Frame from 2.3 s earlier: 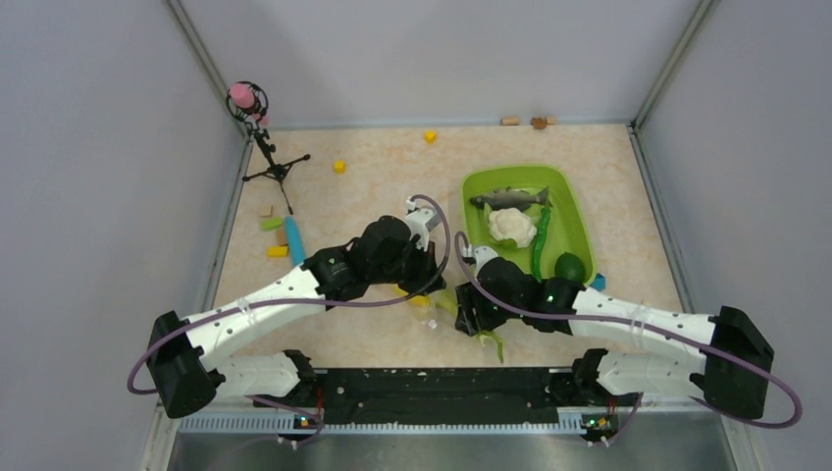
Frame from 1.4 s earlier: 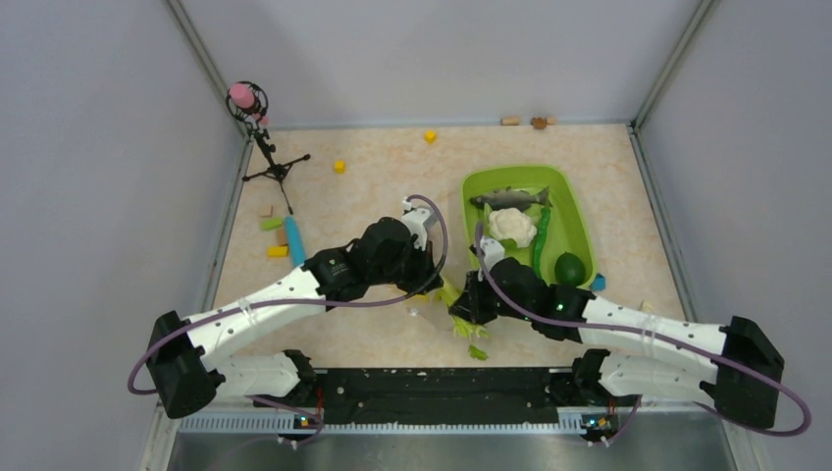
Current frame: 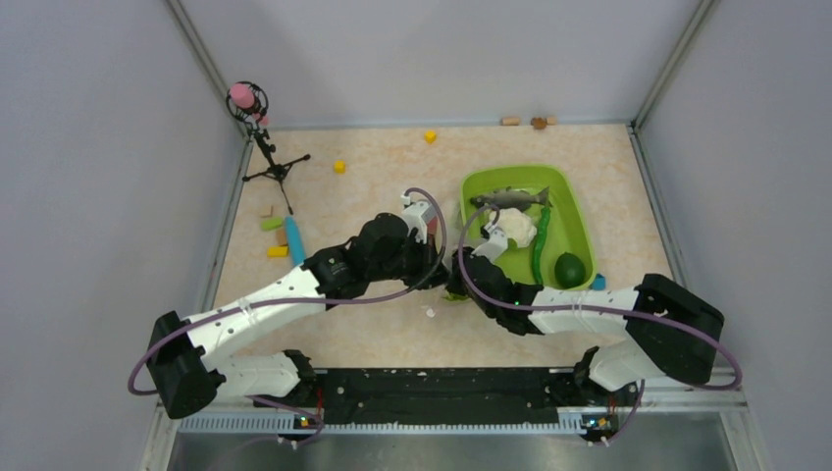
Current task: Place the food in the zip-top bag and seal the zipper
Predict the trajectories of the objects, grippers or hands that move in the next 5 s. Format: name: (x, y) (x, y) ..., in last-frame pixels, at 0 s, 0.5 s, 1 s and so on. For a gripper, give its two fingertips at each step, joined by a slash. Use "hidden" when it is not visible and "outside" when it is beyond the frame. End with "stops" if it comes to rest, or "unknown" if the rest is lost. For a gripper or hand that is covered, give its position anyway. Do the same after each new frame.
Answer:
clear zip-top bag: (430, 265) (439, 261) (439, 255) (435, 251) (401, 239) (396, 246) (440, 264) stops
leafy celery stalk: (450, 265) (455, 257) (457, 254) (447, 251) (402, 244) (394, 250) (434, 271) stops
white cauliflower: (512, 226) (512, 226) (512, 226) (512, 226) (512, 226) (512, 226) (511, 226) (507, 222) (516, 219) (521, 212) (489, 267)
long green chili pepper: (539, 245) (539, 245) (539, 245) (539, 245) hidden (538, 254) (537, 253) (534, 250) (537, 249) (518, 252) (525, 241)
round red fruit: (428, 230) (420, 235) (413, 230) (415, 226) (409, 209) (398, 213) hidden hidden hidden hidden hidden
round orange fruit: hidden hidden (411, 277) hidden (396, 234) (380, 236) (394, 256) stops
yellow banana: hidden hidden (437, 262) (435, 250) (402, 233) (388, 237) (417, 264) stops
robot's left gripper: (451, 278)/(451, 278) (448, 265)/(448, 265) (436, 251)/(436, 251) (425, 251)/(425, 251) (355, 224)/(355, 224) (345, 218)/(345, 218) (439, 271)/(439, 271) (442, 268)/(442, 269) (439, 264)/(439, 264) stops
robot's right gripper: (433, 265)/(440, 267) (431, 265)/(454, 263) (442, 254)/(452, 252) (435, 257)/(447, 251) (464, 227)/(497, 224) (516, 221)/(549, 233) (506, 217)/(538, 226) (504, 219)/(522, 223) (525, 219)/(527, 219) (534, 211)/(536, 211) (503, 264)/(504, 263)

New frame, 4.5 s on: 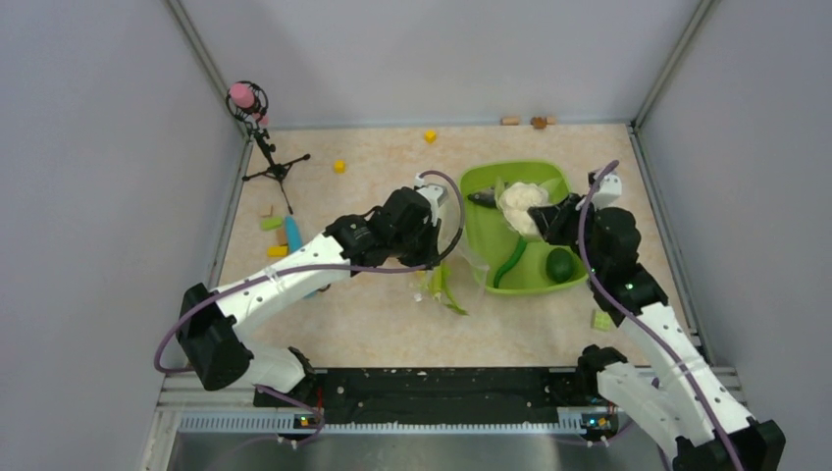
clear zip-top bag: (439, 263) (439, 264) (442, 262) (438, 257) (439, 254) (436, 254) (432, 254) (423, 251) (415, 242) stops
leafy celery stalk: (435, 271) (435, 271) (437, 269) (441, 269) (441, 261) (438, 259) (434, 258) (422, 259) (412, 254) stops
white cauliflower: (524, 208) (490, 265) (471, 288) (464, 274) (467, 254) (459, 247) (448, 242) (439, 252) stops
long green chili pepper: (517, 252) (525, 241) stops
round orange fruit: (394, 256) (394, 256) (394, 256) (394, 255) (394, 255) (394, 258) (394, 261) (383, 250) (376, 239) stops
yellow banana: (417, 264) (417, 264) (417, 264) hidden hidden hidden (408, 261) (396, 254) (389, 245) stops
robot's left gripper: (437, 261)/(438, 262) (436, 259)/(436, 259) (448, 265)/(448, 265) (455, 270)/(456, 270) (456, 271)/(457, 271) (460, 274)/(461, 274) (453, 269)/(454, 269) (420, 243)/(420, 243) (414, 234)/(414, 234) stops
robot's right gripper: (535, 209)/(537, 210) (504, 262)/(505, 261) (483, 287)/(483, 287) (476, 270)/(478, 270) (480, 248)/(481, 248) (468, 245)/(470, 246) (447, 236)/(464, 242) (440, 235)/(469, 236) (444, 246)/(476, 240) (454, 266)/(469, 265) (456, 265)/(457, 265)

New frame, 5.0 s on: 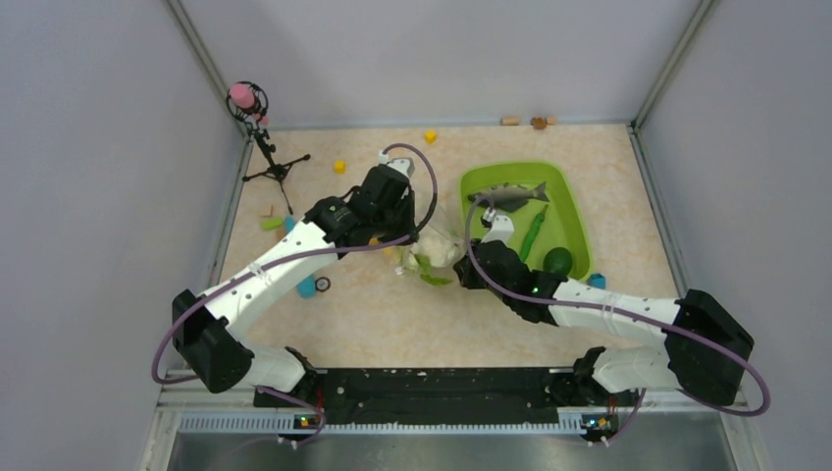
clear zip-top bag: (416, 242) (410, 216) (387, 212) (379, 222) (395, 235) stops
leafy celery stalk: (412, 254) (403, 228) (388, 214) (378, 227) (394, 242) stops
white cauliflower: (438, 247) (415, 206) (383, 213) (370, 222) (383, 236) stops
gray toy fish: (508, 196) (508, 196) hidden (508, 196) (508, 196) (508, 196) (508, 196) (505, 194) (504, 193) (508, 192) (531, 178)
round orange fruit: (376, 239) hidden (365, 257) (340, 248) (358, 254) stops
yellow banana: (389, 246) hidden (385, 250) (359, 249) (373, 261) stops
robot's left gripper: (415, 235)/(416, 235) (401, 204)/(401, 204) (355, 170)/(355, 170) (372, 213)/(372, 213) (398, 213)/(399, 213) stops
robot's right gripper: (456, 264)/(457, 264) (431, 212)/(431, 212) (402, 176)/(402, 176) (425, 210)/(426, 210) (447, 215)/(483, 207) (518, 188)/(546, 209) (506, 191)/(522, 219) (493, 181)/(506, 205) (500, 186)/(508, 201) (505, 195)/(507, 198) (532, 179)/(534, 182)

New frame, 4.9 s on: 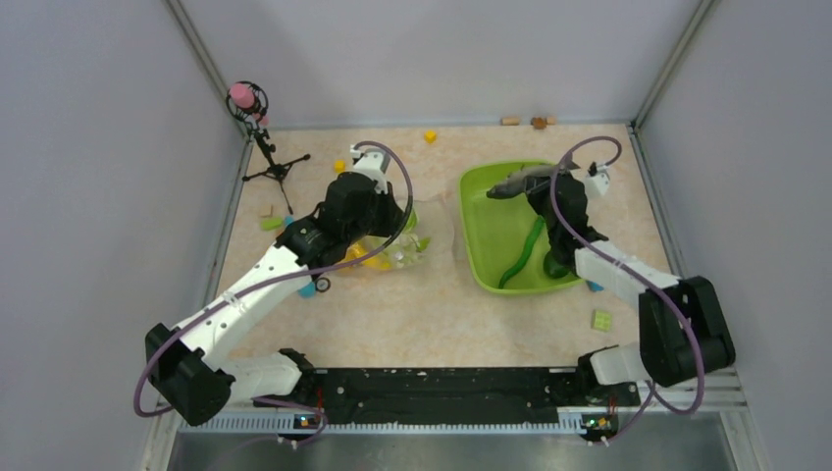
white cauliflower: (386, 237) (396, 241) (400, 241) (399, 239) (398, 236) (393, 237) (390, 240) (390, 241) (396, 240) (403, 240) (405, 240)
gray toy fish: (530, 180) (538, 164) (482, 186) (457, 195) (437, 204) (415, 212) (398, 224) (387, 236) (383, 241) stops
yellow banana: (374, 259) (382, 261) (386, 261) (389, 261) (392, 261) (383, 261) (375, 263) (378, 265) (383, 266) stops
robot's right gripper: (529, 179)/(531, 182) (534, 174)/(537, 174) (482, 197)/(484, 194) (435, 200)/(439, 198) (427, 213)/(431, 213) (413, 217)/(417, 216) (390, 231)/(394, 230) (381, 246)/(384, 245) (387, 253)/(399, 246) (410, 227)/(444, 213) (500, 209)/(538, 217)

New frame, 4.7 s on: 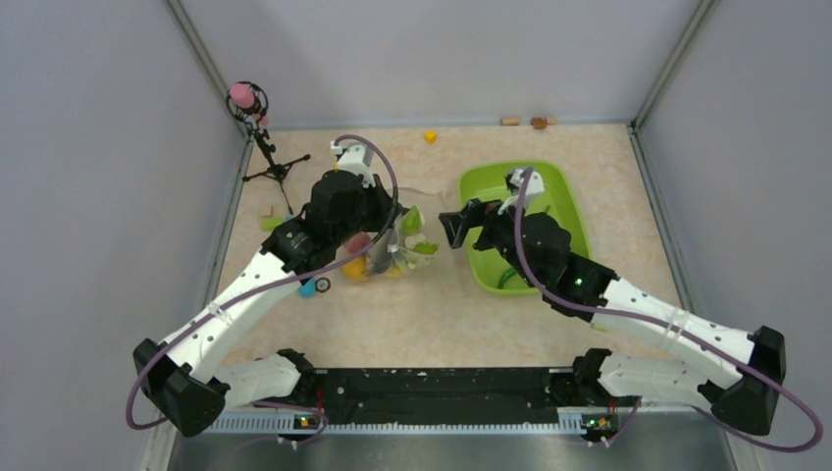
clear zip-top bag: (394, 235) (397, 237) (400, 239) (400, 239) (400, 239) (400, 239) (400, 239) (400, 238) (402, 237) (411, 235) (413, 237)
leafy celery stalk: (410, 242) (412, 244) (414, 245) (415, 246) (415, 246) (415, 246) (415, 246) (415, 243) (418, 242) (425, 234) (428, 237)
white cauliflower: (404, 239) (406, 241) (408, 243) (408, 243) (408, 243) (408, 243) (408, 243) (408, 242) (410, 242) (418, 238) (421, 240)
gray toy fish: (383, 243) (385, 246) (387, 248) (387, 248) (387, 248) (387, 248) (387, 248) (387, 248) (392, 248) (404, 249) (406, 251)
long green chili pepper: (525, 248) (525, 249) (525, 250) (525, 250) (527, 250) (518, 220) (499, 166) (460, 171) (432, 181) (426, 163) (414, 171)
round red fruit: (358, 243) (358, 243) (358, 242) (358, 242) (358, 242) (358, 242) (358, 242) (358, 242) (363, 246) (376, 258) (382, 266)
round orange fruit: (354, 267) (354, 267) (355, 267) (355, 267) (355, 267) (355, 267) (355, 267) (357, 267) (363, 271) (387, 283) (395, 290)
yellow banana: (387, 267) (389, 268) (390, 269) (390, 269) (390, 269) (390, 269) (390, 269) (391, 270) (398, 270) (419, 267) (425, 270)
robot's right gripper: (442, 213)/(480, 206) (522, 217)/(559, 229) (528, 220)/(558, 225) (533, 225)/(550, 230) (538, 223)/(542, 224) (536, 175)/(541, 176) (509, 136)/(515, 135) (459, 149)/(465, 145) (426, 159)/(431, 155) (425, 138)/(431, 135) (409, 170)/(415, 167)

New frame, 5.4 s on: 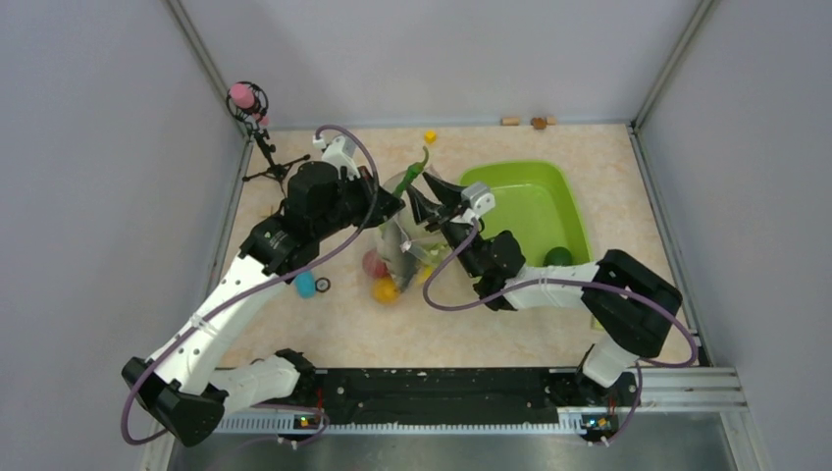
long green chili pepper: (404, 185) (400, 190) (399, 191) (396, 198) (393, 218) (391, 234) stops
round orange fruit: (385, 290) (379, 289) (378, 286) (376, 285) (372, 283) stops
robot's right gripper: (406, 182)/(421, 173) (409, 173)/(439, 160) (411, 163)/(433, 155) (410, 172)/(411, 172) (396, 198)/(397, 198) (397, 202)/(406, 199) (419, 195)/(457, 182) (500, 223)/(540, 228) (532, 249)/(571, 259) (539, 261)/(575, 272) (543, 259)/(566, 267)

